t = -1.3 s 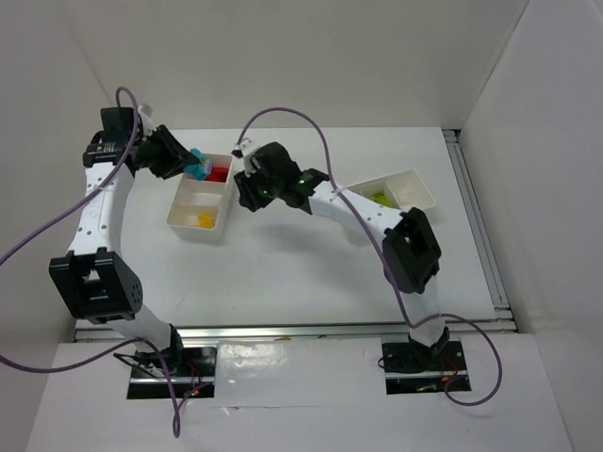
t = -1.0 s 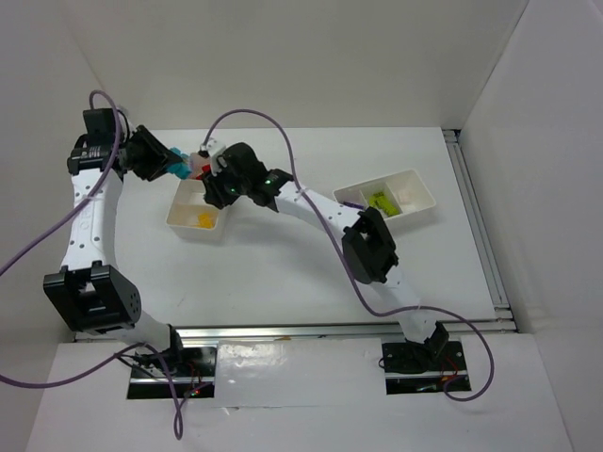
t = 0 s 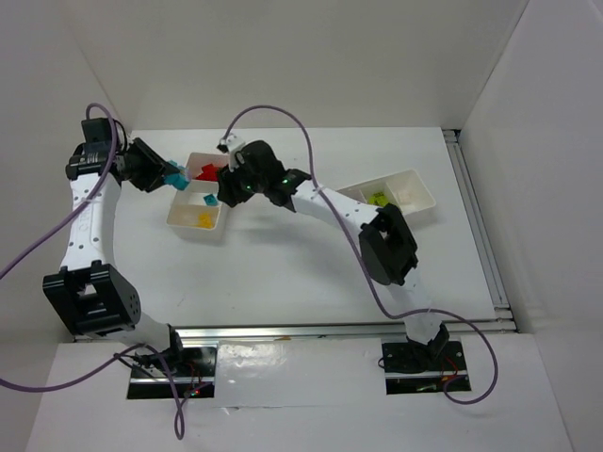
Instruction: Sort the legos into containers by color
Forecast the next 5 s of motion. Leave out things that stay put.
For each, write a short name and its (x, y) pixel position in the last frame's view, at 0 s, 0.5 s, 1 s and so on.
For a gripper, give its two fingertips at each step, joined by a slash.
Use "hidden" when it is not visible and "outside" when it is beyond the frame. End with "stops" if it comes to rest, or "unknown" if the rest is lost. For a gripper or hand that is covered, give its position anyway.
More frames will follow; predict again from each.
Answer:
teal rectangular lego brick: (172, 169) (232, 168) (247, 164) (248, 165) (246, 168) (226, 175) (205, 183) (195, 192) (197, 199) stops
rounded teal printed lego piece: (180, 178) (238, 178) (253, 175) (258, 188) (263, 199) (276, 195) (288, 191) (269, 180) (223, 176) (203, 192) (207, 197)
robot's left gripper: (169, 179)/(176, 171) (228, 176)/(233, 172) (244, 172)/(246, 170) (248, 174)/(250, 172) (246, 172)/(249, 170) (195, 179)/(204, 173) (190, 192)/(199, 186) (186, 193)/(208, 180) (160, 164)/(184, 146) (149, 175)/(172, 155) (152, 175)/(175, 155)
robot's right gripper: (219, 197)/(230, 188) (247, 177)/(259, 168) (258, 181)/(266, 178) (258, 176)/(259, 176) (270, 199)/(272, 200) (298, 180)/(305, 179) (304, 186)/(311, 186) (277, 184)/(284, 183) (221, 169)/(227, 167) (196, 186)/(209, 180) (231, 170)/(253, 165)

